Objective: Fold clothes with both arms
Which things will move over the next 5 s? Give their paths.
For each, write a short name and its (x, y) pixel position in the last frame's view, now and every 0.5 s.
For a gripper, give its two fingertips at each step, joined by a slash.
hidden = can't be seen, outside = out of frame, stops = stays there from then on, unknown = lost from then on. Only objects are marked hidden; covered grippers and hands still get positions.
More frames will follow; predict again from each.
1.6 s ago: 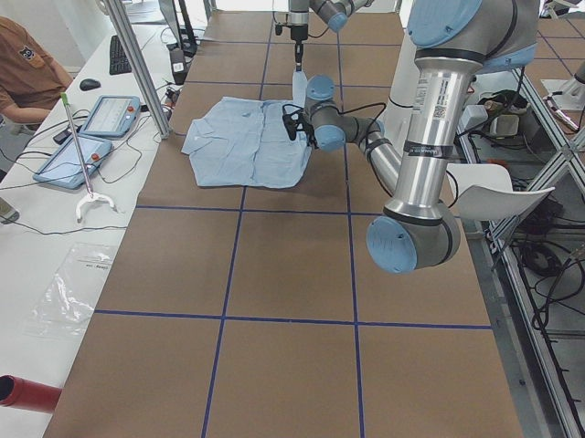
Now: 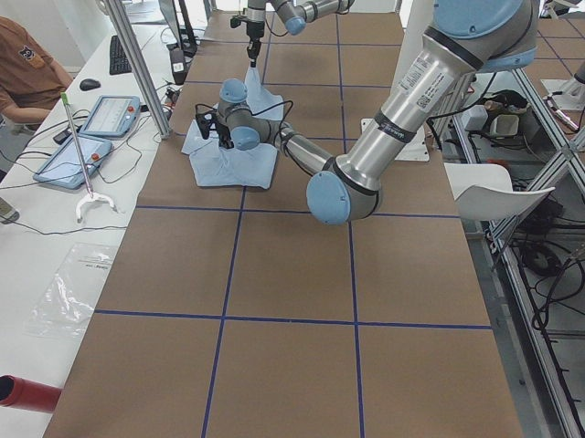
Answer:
light blue shirt: (235, 143) (234, 143) (234, 143) (234, 144) (234, 145) (234, 145) (234, 145) (236, 144) (243, 138) (250, 132) (266, 124)
robot's left gripper: (222, 145)/(222, 145) (213, 157)/(213, 157) (213, 158)/(213, 158) (216, 162)/(214, 156) (216, 167)/(208, 148) (218, 166)/(210, 146) (218, 166)/(211, 145) (218, 166)/(211, 145) (219, 166)/(211, 145) (219, 162)/(211, 142) (221, 156)/(214, 135)
robot's right gripper: (254, 68)/(254, 68) (242, 74)/(242, 74) (235, 80)/(235, 80) (232, 81)/(234, 79) (236, 84)/(242, 77) (259, 97)/(262, 90) (266, 102)/(268, 96) (269, 104)/(270, 99) (272, 101)/(272, 101) (281, 92)/(281, 92) (309, 78)/(309, 78)

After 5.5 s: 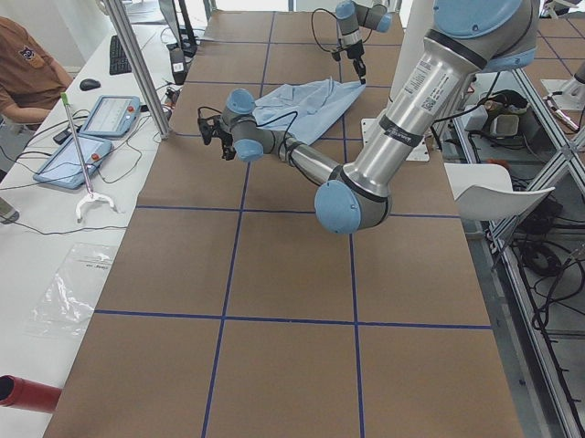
light blue shirt: (297, 113) (308, 113) (319, 113) (318, 113) (316, 114) (315, 114) (314, 114) (314, 113) (304, 118) (293, 122) (280, 129)
robot's left gripper: (224, 157)/(217, 136) (228, 159)/(222, 138) (247, 150)/(242, 129) (278, 147)/(273, 129) (294, 156)/(288, 140) (296, 157)/(293, 145) (296, 153)/(294, 147) (295, 145)/(295, 145) (280, 146)/(280, 146) (248, 140)/(248, 140) (213, 142)/(213, 142)
robot's right gripper: (362, 84)/(362, 83) (377, 86)/(375, 85) (349, 81)/(345, 77) (323, 68)/(320, 67) (320, 68)/(317, 66) (319, 68)/(316, 66) (318, 67)/(315, 66) (317, 68)/(314, 66) (315, 68)/(313, 66) (313, 70)/(311, 67) (311, 71)/(309, 68)

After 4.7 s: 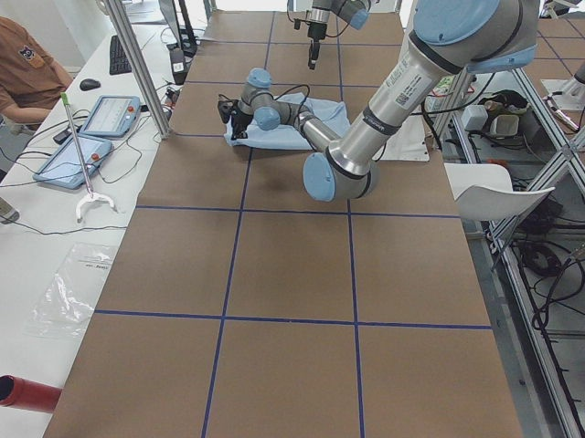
light blue shirt: (289, 124) (275, 131) (265, 136) stops
robot's left gripper: (236, 139)/(236, 139) (206, 144)/(206, 144) (200, 152)/(199, 147) (203, 151)/(203, 133) (226, 157)/(227, 135) (237, 162)/(238, 140) stops
robot's right gripper: (312, 70)/(311, 67) (310, 72)/(308, 69) (308, 74)/(307, 70) (305, 80)/(304, 75) (301, 99)/(299, 90) (296, 123)/(292, 111) (301, 135)/(296, 121) (302, 136)/(296, 122) (300, 134)/(295, 119) (295, 125)/(289, 110) (291, 113)/(285, 98)

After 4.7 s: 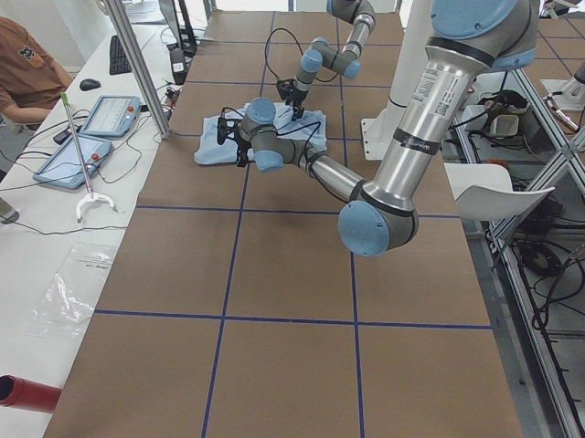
robot's right gripper: (293, 120)/(288, 105) (290, 111)/(284, 96) (288, 104)/(282, 90) (282, 97)/(276, 84) (271, 101)/(265, 88) (253, 118)/(248, 104) (252, 127)/(247, 113) (253, 129)/(248, 114) (248, 123)/(242, 108) (237, 104)/(232, 89) (231, 93)/(225, 80)

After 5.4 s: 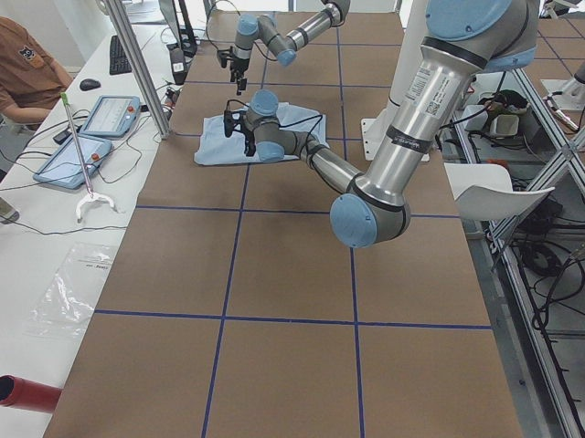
robot's left gripper: (247, 152)/(246, 130) (286, 146)/(281, 126) (326, 153)/(318, 137) (332, 155)/(325, 143) (329, 154)/(323, 143) (327, 155)/(321, 144) (324, 153)/(320, 146) (319, 147)/(319, 146) stops
robot's right gripper: (240, 95)/(235, 83) (270, 94)/(267, 85) (289, 91)/(288, 83) (292, 90)/(291, 83) (292, 90)/(291, 83) (292, 90)/(291, 83) (292, 90)/(291, 83) (293, 91)/(293, 84) (306, 104)/(311, 97) (314, 112)/(322, 104) (315, 118)/(325, 109)

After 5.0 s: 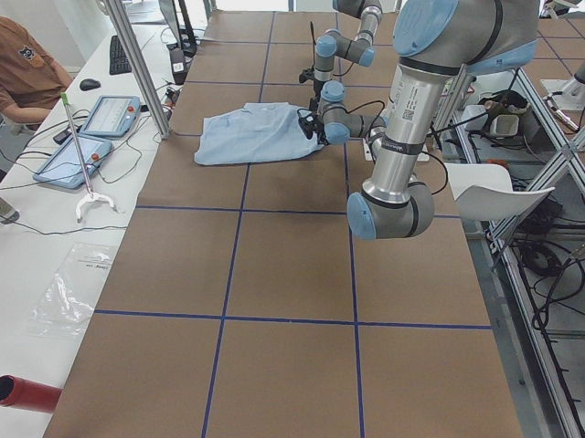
light blue shirt: (261, 135) (261, 135) (261, 135) (261, 135) (262, 134) (268, 133) (280, 131) (290, 130) (297, 130) (298, 132) (294, 134)
robot's left gripper: (319, 143)/(319, 143) (319, 143)/(319, 143) (319, 143)/(319, 143) (318, 143)/(318, 143) (317, 143)/(317, 143) (318, 137)/(318, 137) (328, 124)/(328, 124) (347, 109)/(347, 109) (353, 105)/(353, 105) (327, 109)/(327, 109) (304, 117)/(304, 116)
robot's right gripper: (315, 117)/(325, 108) (315, 123)/(325, 114) (316, 124)/(325, 115) (318, 124)/(323, 118) (320, 121)/(321, 121) (321, 115)/(321, 115) (330, 102)/(330, 101) (346, 90)/(346, 90) (342, 89)/(343, 88) (321, 96)/(321, 96) (301, 99)/(301, 99)

